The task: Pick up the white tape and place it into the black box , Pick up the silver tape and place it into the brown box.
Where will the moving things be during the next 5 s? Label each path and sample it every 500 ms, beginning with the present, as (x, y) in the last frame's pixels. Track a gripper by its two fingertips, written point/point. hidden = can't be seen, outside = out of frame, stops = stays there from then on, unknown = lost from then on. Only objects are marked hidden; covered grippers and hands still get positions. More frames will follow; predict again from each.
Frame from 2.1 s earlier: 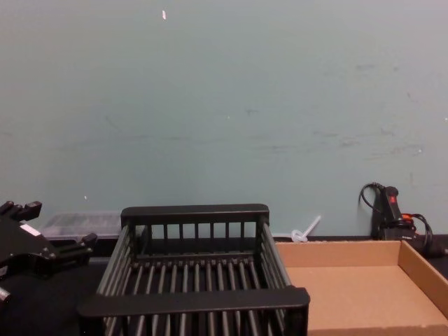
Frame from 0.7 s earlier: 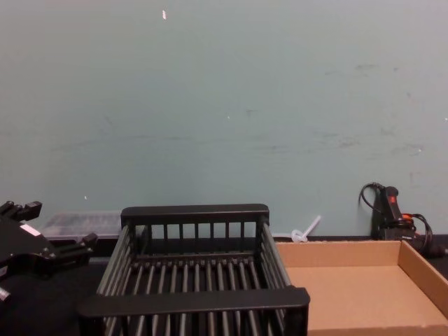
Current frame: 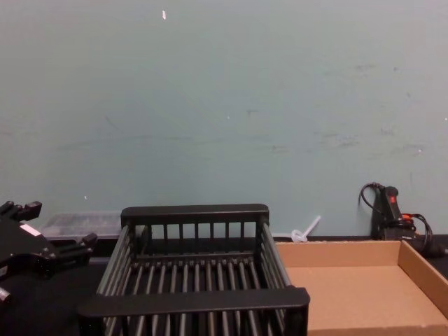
white tape roll: hidden hidden hidden hidden (424, 308) (381, 279) (329, 255) (280, 250) (240, 246) (238, 269) (236, 305)
right gripper: outside outside outside outside (438, 288)/(443, 283) (394, 259)/(399, 254) (341, 235)/(346, 230) (293, 230)/(297, 225) (254, 225)/(258, 221) (249, 227)/(261, 219) (241, 233)/(271, 213)

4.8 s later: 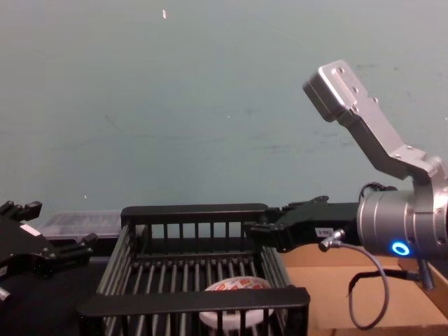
right gripper: (244, 230)/(267, 215) (237, 236)/(277, 209) (271, 229)/(314, 202) (316, 239)/(358, 211) (328, 335)/(367, 298) outside outside outside outside outside outside

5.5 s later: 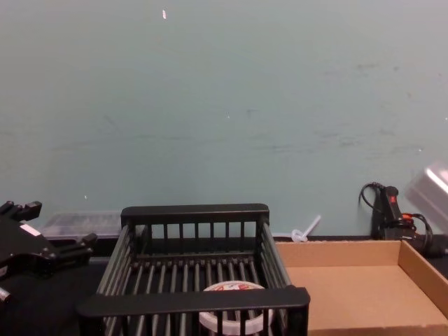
silver tape roll: hidden hidden (382, 260) (386, 255) (388, 293) (390, 301) stops
right gripper: outside outside (384, 243)/(390, 238) (389, 240)/(395, 235) (385, 241)/(400, 232) (377, 244)/(408, 229) (369, 248)/(416, 226) (382, 222)/(435, 198) (397, 236)/(445, 210) (403, 246)/(447, 221) (403, 246)/(447, 221)

